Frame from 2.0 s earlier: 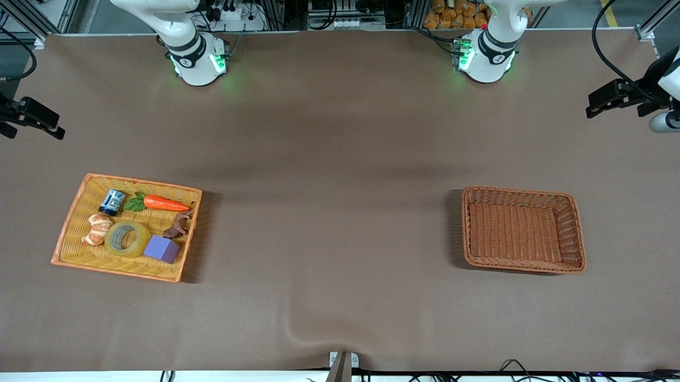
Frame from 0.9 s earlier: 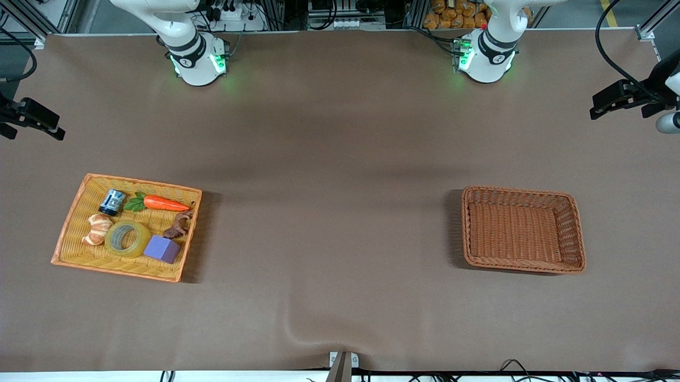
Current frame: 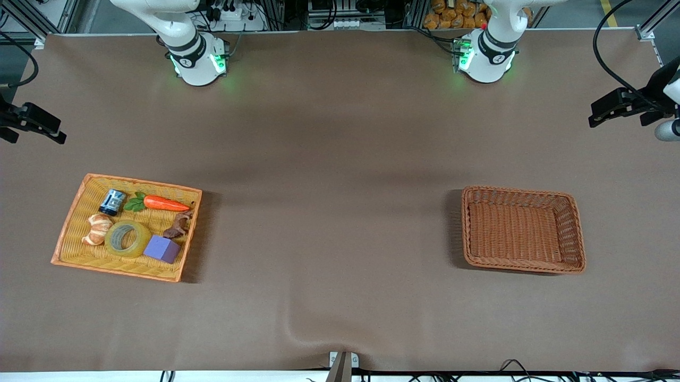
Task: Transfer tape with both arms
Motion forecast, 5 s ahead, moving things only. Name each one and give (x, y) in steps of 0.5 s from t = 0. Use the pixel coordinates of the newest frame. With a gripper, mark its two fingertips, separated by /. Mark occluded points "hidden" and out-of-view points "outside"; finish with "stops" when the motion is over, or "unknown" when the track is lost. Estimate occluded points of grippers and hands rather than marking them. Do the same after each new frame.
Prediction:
robot's left gripper: (593, 123)/(640, 121) (589, 132)/(636, 130) (588, 133)/(635, 132) stops
robot's right gripper: (18, 139)/(62, 140) (17, 152)/(61, 152) (35, 183)/(75, 183) (56, 218)/(91, 220) (85, 240)/(115, 241) (96, 243)/(124, 244) (98, 242)/(126, 241) (99, 240)/(128, 239) (107, 239)/(128, 239) (114, 240)/(120, 240) (98, 248)/(105, 248)

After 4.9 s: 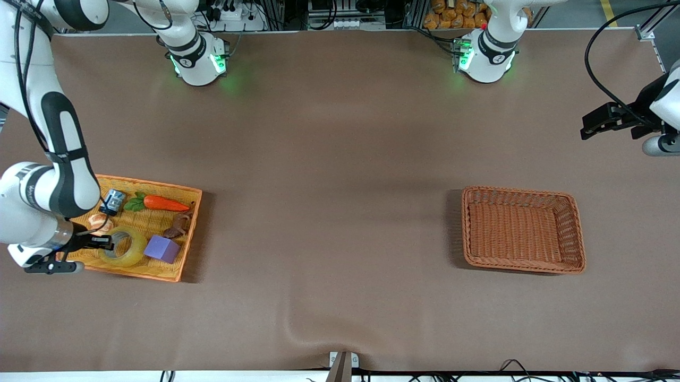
yellow tape roll: (123, 245) (111, 247) (118, 248) (179, 242) (266, 223) (326, 211) (334, 211) (342, 210) stops
robot's left gripper: (584, 136)/(631, 135) (585, 136)/(631, 135) (585, 136)/(631, 135) (584, 137)/(631, 135) (584, 137)/(630, 135) (576, 143)/(621, 142) (552, 155)/(595, 157) (478, 187)/(514, 194) (404, 207)/(437, 210) (353, 206)/(382, 205) (346, 207)/(372, 206)
robot's right gripper: (102, 247)/(109, 247) (86, 247)/(93, 247) (90, 252)/(98, 251) (154, 243)/(162, 243) (250, 218)/(257, 220) (312, 203)/(319, 205) (327, 204)/(335, 207) (302, 213)/(328, 223) (198, 232)/(228, 239) (104, 221)/(138, 222) (38, 179)/(79, 177)

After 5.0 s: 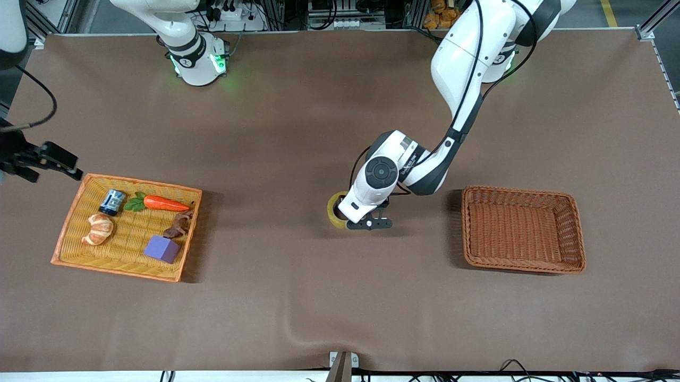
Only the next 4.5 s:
yellow tape roll: (345, 210) (345, 212) (411, 230) (505, 217) (514, 223) stops
robot's left gripper: (346, 207)/(372, 206) (355, 210)/(362, 209) (419, 231)/(426, 231) (519, 220)/(526, 222) (525, 226)/(544, 232) (552, 216)/(589, 223) (581, 174)/(625, 176) (589, 154)/(635, 156) (570, 132)/(615, 133) (580, 126)/(628, 126)
robot's right gripper: (40, 180)/(80, 178) (24, 156)/(67, 155) (30, 137)/(73, 135) (25, 128)/(69, 126) (21, 127)/(65, 126) (17, 134)/(61, 133) (14, 133)/(59, 132) (10, 132)/(54, 132) (5, 131)/(49, 132) (5, 131)/(49, 132)

